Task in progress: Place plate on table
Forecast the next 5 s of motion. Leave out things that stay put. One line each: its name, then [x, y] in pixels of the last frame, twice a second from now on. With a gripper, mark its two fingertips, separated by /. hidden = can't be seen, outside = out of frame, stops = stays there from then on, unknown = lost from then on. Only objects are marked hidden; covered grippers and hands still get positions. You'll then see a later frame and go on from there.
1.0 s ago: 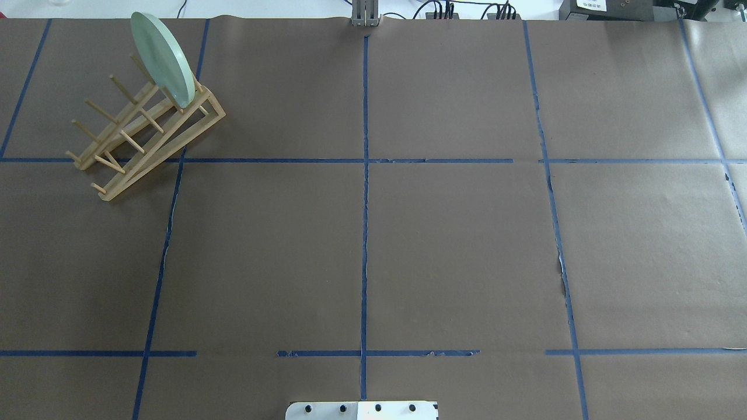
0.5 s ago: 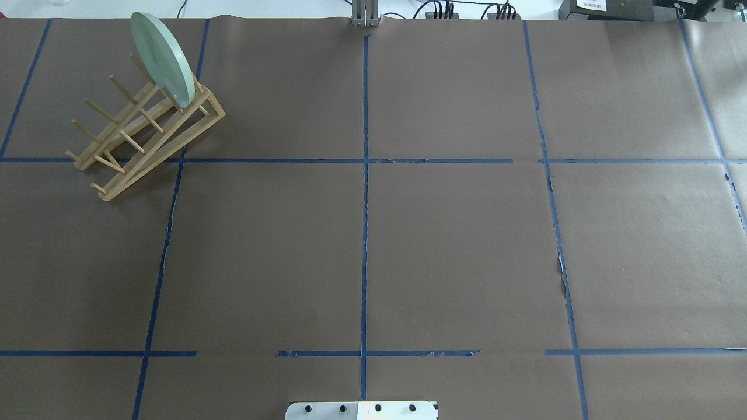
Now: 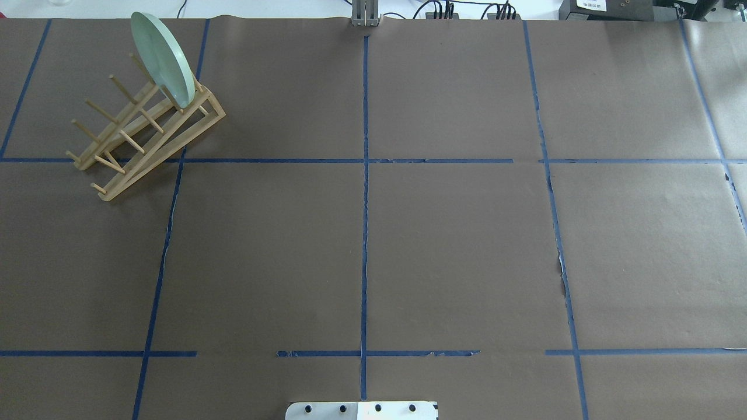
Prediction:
pale green plate: [162, 60] [162, 60] [162, 60] [162, 60] [159, 57] [152, 51] [143, 36] [164, 61] [206, 132] [239, 192] [245, 220]
black robot gripper: outside outside [69, 22]/[32, 27] [103, 29]/[71, 37] [139, 28]/[113, 39] [140, 12]/[119, 23] [130, 0]/[113, 5] outside outside [268, 166]/[263, 175] [282, 194]/[277, 203]

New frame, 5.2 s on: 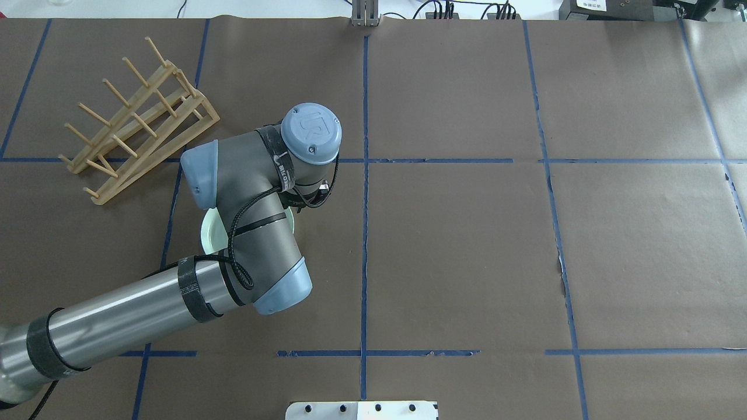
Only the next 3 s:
black robot gripper: [287, 204]/[282, 212] [265, 162]/[253, 173] [144, 110]/[135, 120] outside outside outside outside

